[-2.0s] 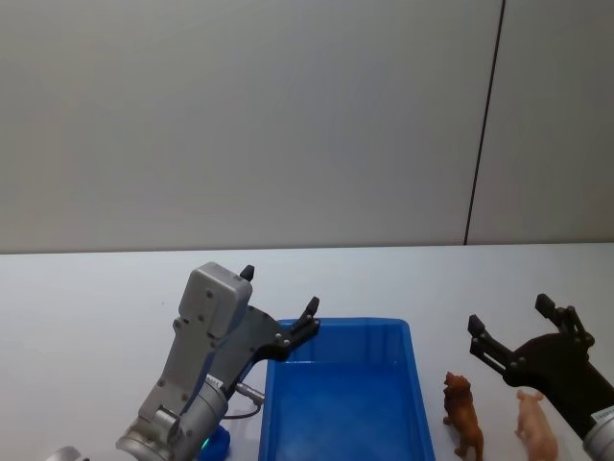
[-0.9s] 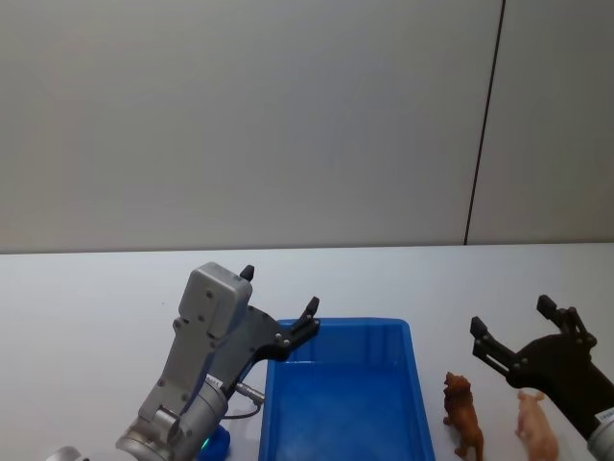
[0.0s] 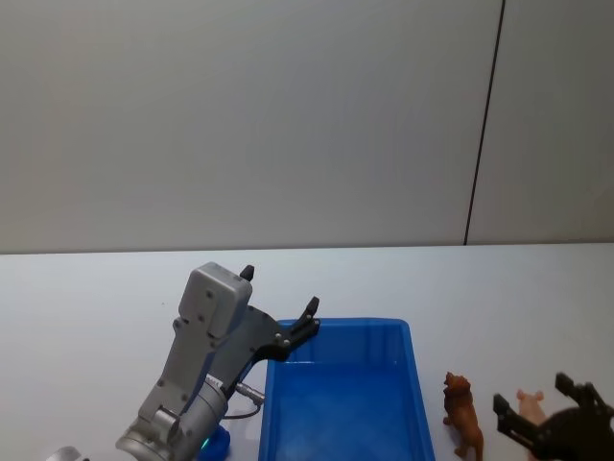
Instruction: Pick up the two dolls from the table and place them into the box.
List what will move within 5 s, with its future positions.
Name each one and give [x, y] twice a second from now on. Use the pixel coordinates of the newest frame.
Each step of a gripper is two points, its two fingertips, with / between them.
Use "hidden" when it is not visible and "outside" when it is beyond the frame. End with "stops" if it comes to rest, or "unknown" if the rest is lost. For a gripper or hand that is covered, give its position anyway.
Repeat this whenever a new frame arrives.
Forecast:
pink toy pig: [536, 427] [536, 427] [536, 427] [529, 410] [512, 366] [494, 322] [410, 316] [366, 400] [360, 421] stops
right gripper: [498, 398]/[561, 377] [513, 438]/[576, 419] [514, 443]/[565, 429] [509, 430]/[552, 418] [497, 387]/[534, 376] [484, 345]/[517, 333] [404, 340]/[440, 332] [346, 354]/[390, 332] [369, 360]/[423, 328] [422, 375]/[482, 348] [449, 415]/[508, 389]

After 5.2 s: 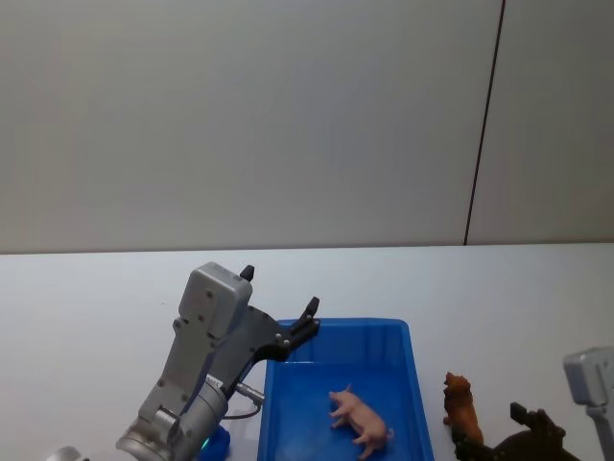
pink toy pig: [360, 421] [360, 421] [360, 421] [360, 421] [360, 421] [342, 424] [321, 427] stops
brown toy lion: [463, 415] [464, 414] [470, 403] [475, 363] [436, 314] [400, 351] [369, 403] stops
left gripper: [250, 268]/[316, 300] [250, 268]/[316, 300] [250, 268]/[316, 300] [250, 268]/[316, 300] [250, 268]/[316, 300] [250, 268]/[316, 300] [250, 268]/[315, 300] [247, 269]/[313, 301] [224, 280]/[290, 312] [174, 320]/[241, 348] [161, 360]/[226, 385]
right gripper: [457, 433]/[515, 407] [457, 436]/[498, 421] [467, 425]/[492, 415] [475, 386]/[498, 377] [438, 339]/[459, 327] [396, 345]/[429, 327] [361, 363]/[408, 337] [405, 370]/[458, 341] [437, 376]/[494, 345] [445, 377]/[502, 346] [447, 377]/[504, 347]

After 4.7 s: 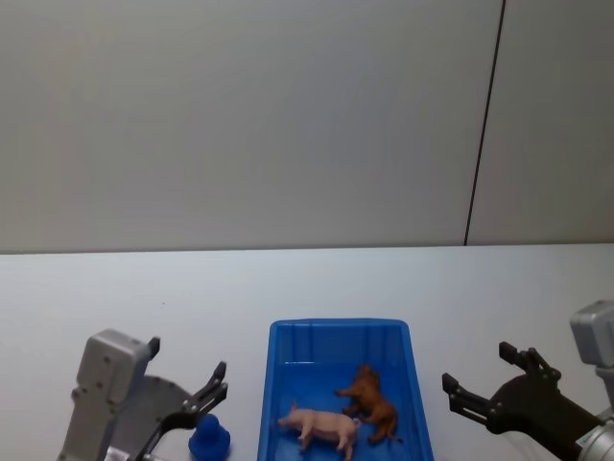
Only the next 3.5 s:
blue toy duck: [209, 439] [209, 439] [209, 439] [211, 439] [218, 432] [227, 393] [264, 376] [295, 413]
left gripper: [155, 340]/[223, 365] [165, 373]/[228, 398] [175, 406]/[233, 431] [186, 424]/[238, 448] [202, 420]/[237, 438] [212, 383]/[243, 400] [243, 333]/[284, 363] [276, 310]/[332, 353]

